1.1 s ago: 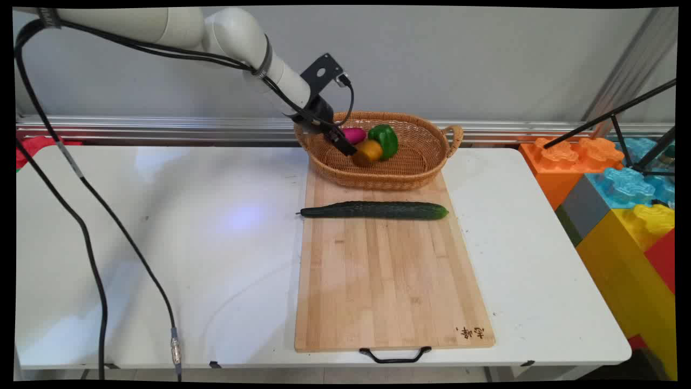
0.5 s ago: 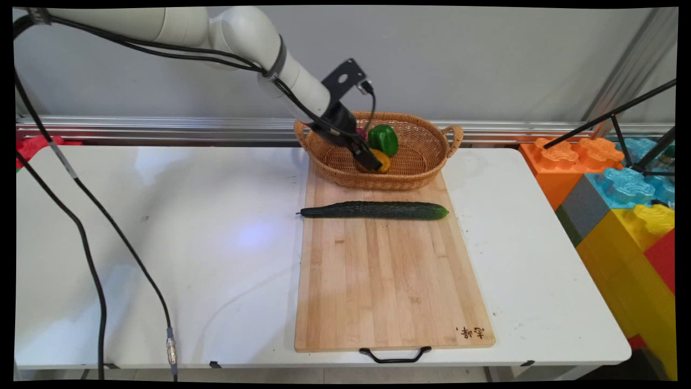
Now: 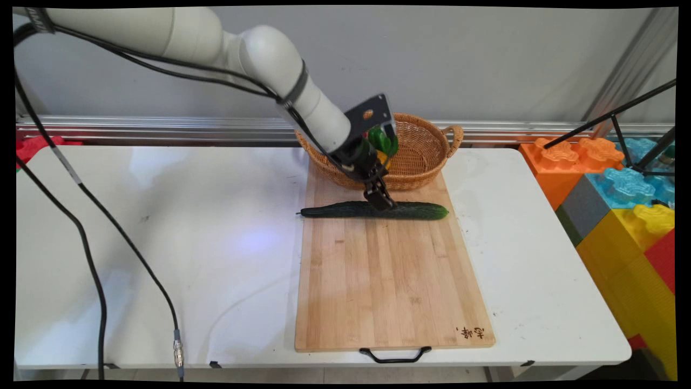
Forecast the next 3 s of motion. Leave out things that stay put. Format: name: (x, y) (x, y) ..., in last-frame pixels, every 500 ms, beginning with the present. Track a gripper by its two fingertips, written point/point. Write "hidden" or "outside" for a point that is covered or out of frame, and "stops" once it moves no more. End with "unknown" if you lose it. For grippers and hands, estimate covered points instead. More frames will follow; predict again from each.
long green cucumber: (375, 211) (375, 211) (375, 211) (383, 201) (398, 184) (412, 168) (404, 145)
black robot gripper: (382, 210)/(393, 205) (384, 221)/(390, 211) (383, 224)/(389, 210) (389, 213)/(394, 197) (400, 197)/(405, 180) (412, 181)/(415, 164) (398, 161)/(403, 145)

